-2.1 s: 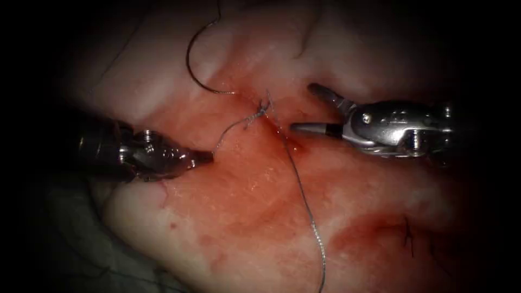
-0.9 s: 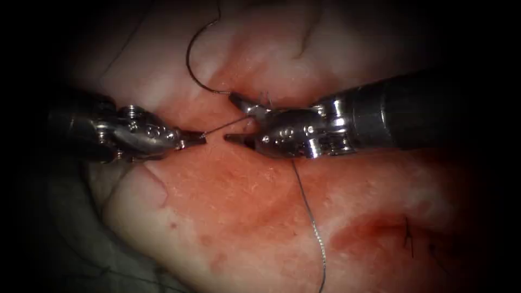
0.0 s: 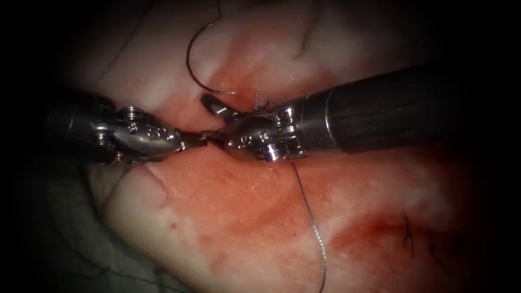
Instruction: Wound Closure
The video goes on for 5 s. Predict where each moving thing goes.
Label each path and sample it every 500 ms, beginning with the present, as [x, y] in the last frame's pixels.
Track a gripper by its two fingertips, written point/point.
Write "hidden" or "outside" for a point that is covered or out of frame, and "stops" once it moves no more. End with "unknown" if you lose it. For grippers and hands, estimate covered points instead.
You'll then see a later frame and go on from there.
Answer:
short piece of suture: [218, 129] [218, 129] [218, 128] [216, 126] [197, 112] [159, 96] [139, 147] [137, 154] [140, 150] stops
left gripper: [206, 137]/[207, 143] [205, 137]/[206, 144] [205, 137]/[206, 144] [201, 137]/[202, 143] [180, 124]/[181, 131] [143, 96]/[145, 109] [116, 85]/[124, 140] [116, 78]/[121, 140] [122, 72]/[122, 133] [120, 53]/[119, 110] [191, 67]/[189, 114]
right gripper: [203, 98]/[202, 134] [202, 96]/[201, 132] [200, 104]/[200, 128] [199, 110]/[200, 123] [220, 85]/[214, 124] [263, 88]/[253, 130] [262, 90]/[251, 132] [258, 93]/[247, 135] [253, 96]/[243, 138] [252, 95]/[243, 138] [282, 87]/[272, 134]

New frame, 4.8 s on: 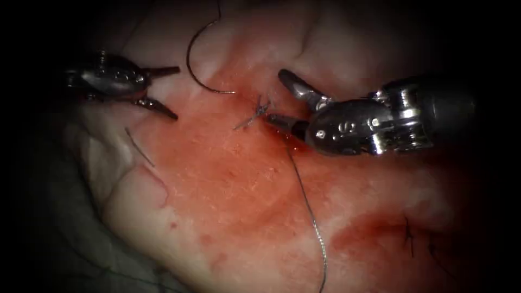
curved suture needle: [199, 63] [199, 63] [199, 63] [199, 63] [209, 75] [233, 107] [258, 139] [276, 141] [291, 135] [307, 130] [300, 128]
long suture thread: [140, 24] [140, 24] [140, 24] [136, 22] [150, 23] [190, 30] [230, 36] [246, 39] [255, 41] [265, 43] [261, 40]
left gripper: [179, 70]/[177, 118] [208, 63]/[207, 108] [215, 72]/[214, 104] [231, 79]/[230, 97] [247, 101]/[244, 111] [263, 147]/[257, 157] [279, 193]/[269, 203] [281, 182]/[268, 207] [281, 156]/[263, 200] [280, 130]/[257, 193] [282, 128]/[282, 169]
right gripper: [280, 73]/[268, 119] [286, 107]/[278, 157] [295, 114]/[287, 161] [321, 106]/[312, 151] [325, 100]/[317, 144] [297, 98]/[292, 140] [269, 96]/[268, 135] [274, 92]/[274, 123] [288, 88]/[287, 109] [302, 85]/[300, 94] [298, 80]/[295, 90]

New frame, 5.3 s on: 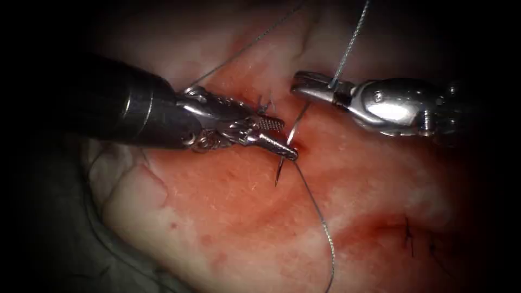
curved suture needle: [296, 127] [288, 129] [279, 131] [270, 133] [270, 132] [283, 121] [298, 106] [312, 92] [306, 89] [303, 100] [301, 100]
long suture thread: [259, 38] [259, 36] [259, 33] [259, 31] [257, 31] [253, 34] [253, 37] [252, 41] [251, 45] [250, 53] [249, 52]
left gripper: [283, 126]/[296, 155] [284, 126]/[292, 148] [284, 126]/[287, 140] [284, 126]/[282, 133] [284, 127]/[283, 133] [282, 137]/[282, 152] [280, 147]/[280, 171] [277, 157]/[278, 190] [276, 158]/[277, 187] stops
right gripper: [296, 77]/[292, 87] [289, 77]/[284, 93] [282, 78]/[275, 98] [275, 78]/[266, 103] [280, 85]/[275, 98] [290, 78]/[285, 90] [302, 70]/[297, 80] [313, 62]/[309, 71] [309, 63]/[305, 72] [309, 72]/[305, 81] [306, 73]/[302, 82]

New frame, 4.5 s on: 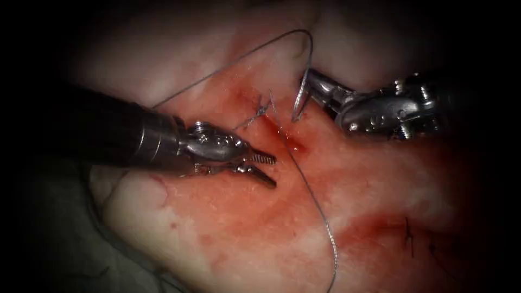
curved suture needle: [303, 100] [301, 100] [295, 107] [288, 118] [280, 129] [277, 131] [286, 129] [301, 115] [305, 110] [306, 106] [307, 103]
long suture thread: [250, 53] [249, 52] [249, 55] [250, 60] [250, 64] [251, 64] [254, 61] [257, 53] [259, 49] [260, 45] [261, 42]
left gripper: [275, 161]/[275, 186] [275, 161]/[275, 185] [274, 158]/[275, 182] [273, 155]/[274, 177] [272, 151]/[274, 173] [272, 151]/[274, 173] [274, 153]/[276, 172] [274, 152]/[274, 170] stops
right gripper: [309, 72]/[305, 81] [306, 73]/[302, 82] [301, 80]/[296, 89] [293, 90]/[288, 99] [285, 101]/[280, 110] [280, 108]/[275, 116] [286, 105]/[281, 115] [297, 92]/[292, 102] [300, 86]/[295, 97] [302, 82]/[297, 92] [304, 78]/[299, 88]

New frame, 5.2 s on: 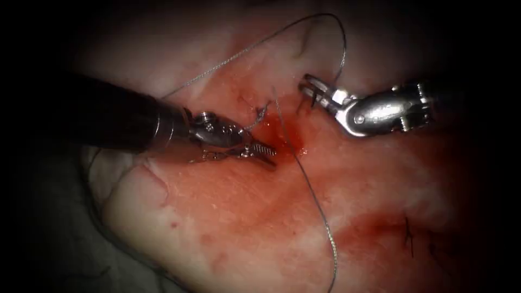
curved suture needle: [308, 102] [304, 106] [300, 110] [299, 111] [301, 107] [304, 103] [303, 102] [301, 103] [295, 110] [293, 118] [289, 134]
long suture thread: [262, 41] [261, 41] [261, 41] [260, 41] [257, 39] [255, 37] [253, 36] [250, 37] [249, 39] [256, 44] [263, 53]
right gripper: [305, 77]/[300, 86] [304, 77]/[299, 87] [303, 78]/[299, 87] [304, 76]/[300, 85] [309, 70]/[304, 78] [313, 64]/[308, 72] [312, 60]/[308, 69] [310, 59]/[306, 67] [300, 68]/[296, 76] [299, 80]/[294, 87] [291, 96]/[286, 103]

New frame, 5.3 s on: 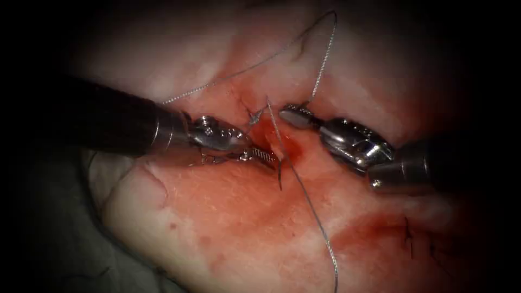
curved suture needle: [286, 144] [285, 139] [287, 135] [287, 136] [287, 138] [287, 137] [288, 135] [288, 134] [288, 152] [289, 175] [284, 196]
long suture thread: [267, 59] [267, 60] [269, 58] [269, 58] [269, 58] [268, 57] [266, 57] [265, 57] [261, 63] [255, 69] [243, 64]
left gripper: [276, 159]/[275, 169] [275, 158]/[274, 168] [274, 158]/[274, 168] [275, 155]/[271, 173] [276, 153]/[268, 177] [276, 149]/[265, 177] [287, 149]/[276, 177] [288, 148]/[279, 174] [291, 165]/[284, 185] [295, 188]/[291, 200] [287, 208]/[282, 220]
right gripper: [285, 107]/[280, 114] [291, 101]/[278, 116] [291, 93]/[286, 102] [295, 96]/[288, 110] [298, 100]/[289, 119] [306, 101]/[298, 123] [306, 104]/[299, 126] [304, 105]/[297, 128] [306, 105]/[299, 128] [310, 104]/[301, 128] [313, 104]/[305, 128]

